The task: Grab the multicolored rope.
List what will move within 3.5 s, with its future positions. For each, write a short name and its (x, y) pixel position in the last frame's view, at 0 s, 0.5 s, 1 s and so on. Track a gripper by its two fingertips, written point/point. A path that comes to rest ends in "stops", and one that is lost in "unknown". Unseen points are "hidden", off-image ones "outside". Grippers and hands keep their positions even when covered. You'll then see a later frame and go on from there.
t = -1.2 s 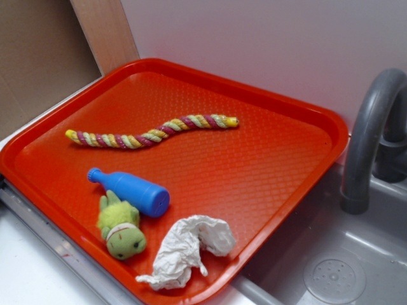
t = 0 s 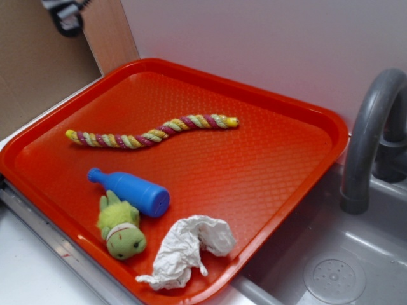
multicolored twisted rope: (153, 135) (153, 135) (153, 135) (153, 136) (155, 137) (155, 139) (132, 108) (93, 43)
robot's right gripper: (64, 9)/(81, 32) (84, 48)/(103, 72) (119, 88)/(135, 113) (133, 116)/(146, 138) (155, 136)/(163, 159) (162, 145)/(169, 166) (140, 115)/(145, 127) (58, 19)/(71, 27)

